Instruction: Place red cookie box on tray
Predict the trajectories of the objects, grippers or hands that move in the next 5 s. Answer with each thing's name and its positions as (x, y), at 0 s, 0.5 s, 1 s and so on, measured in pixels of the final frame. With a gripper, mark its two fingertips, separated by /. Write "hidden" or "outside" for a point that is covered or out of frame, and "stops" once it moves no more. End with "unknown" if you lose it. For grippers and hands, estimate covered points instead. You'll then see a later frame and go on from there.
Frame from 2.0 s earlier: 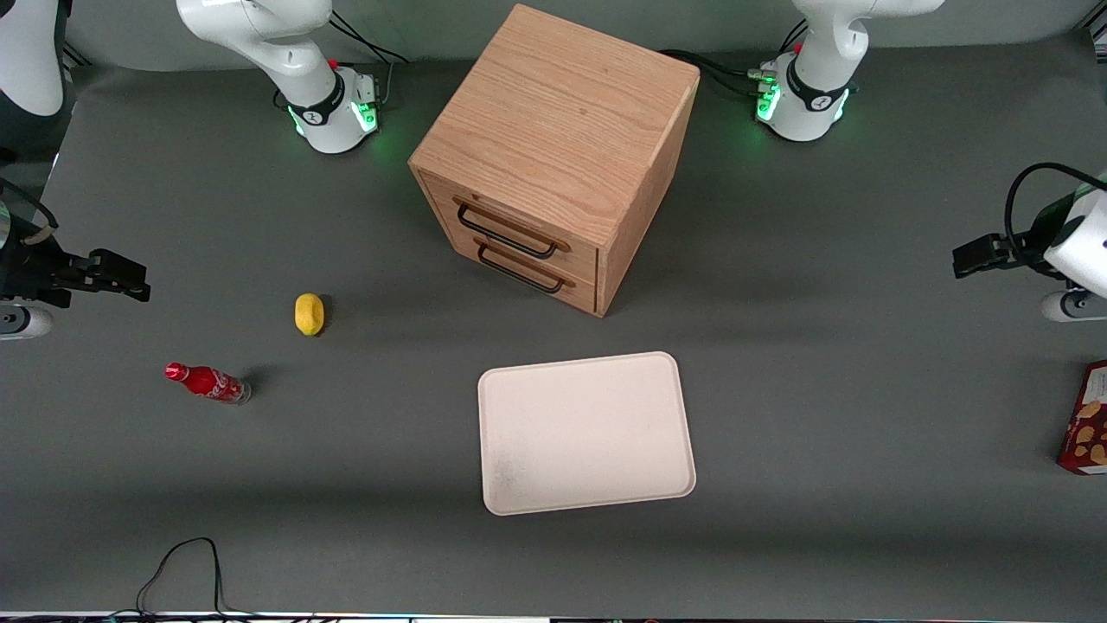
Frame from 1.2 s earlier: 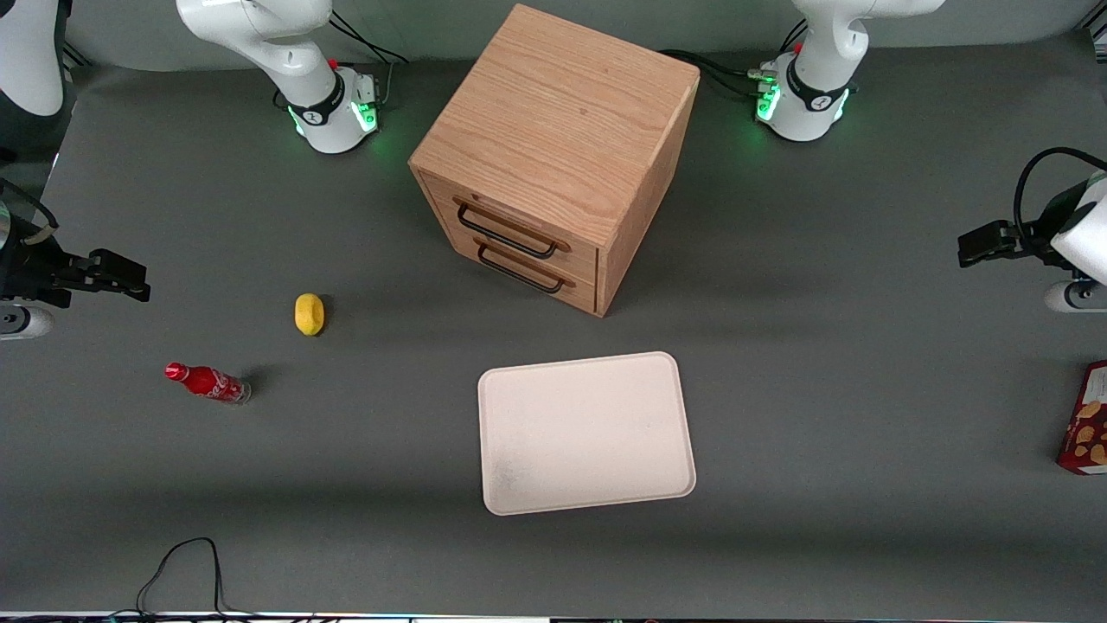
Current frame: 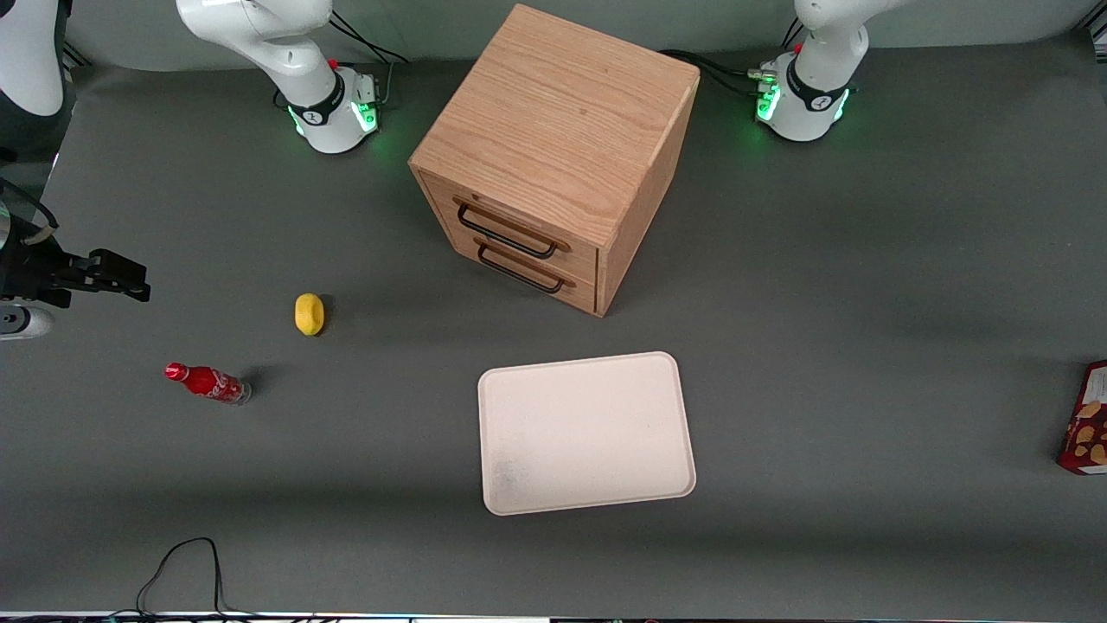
red cookie box: (1091, 419) (1091, 419) (1091, 419) (1091, 419) (1091, 419) (1091, 419) (1090, 416) (1089, 412) (1090, 394) (1095, 360) (1100, 326)
gripper: outside outside outside outside outside (1103, 394)/outside outside outside outside outside outside

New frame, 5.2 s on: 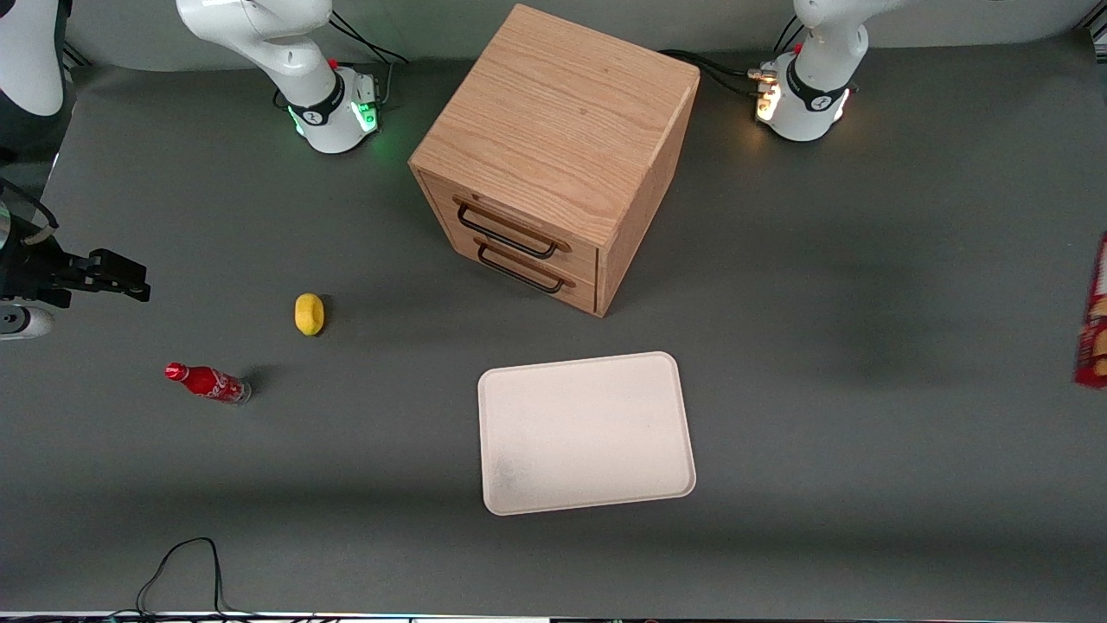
red cookie box: (1102, 315) (851, 347) (694, 388) (676, 407) (671, 416) stops
gripper: outside (851, 346)/(853, 346) (693, 386)/(695, 386) (673, 407)/(675, 406) (668, 413)/(670, 413) (665, 418)/(666, 418) (654, 419)/(678, 415) (652, 419)/(700, 410) (729, 371)/(786, 362) (866, 287)/(933, 280) (927, 257)/(995, 251)

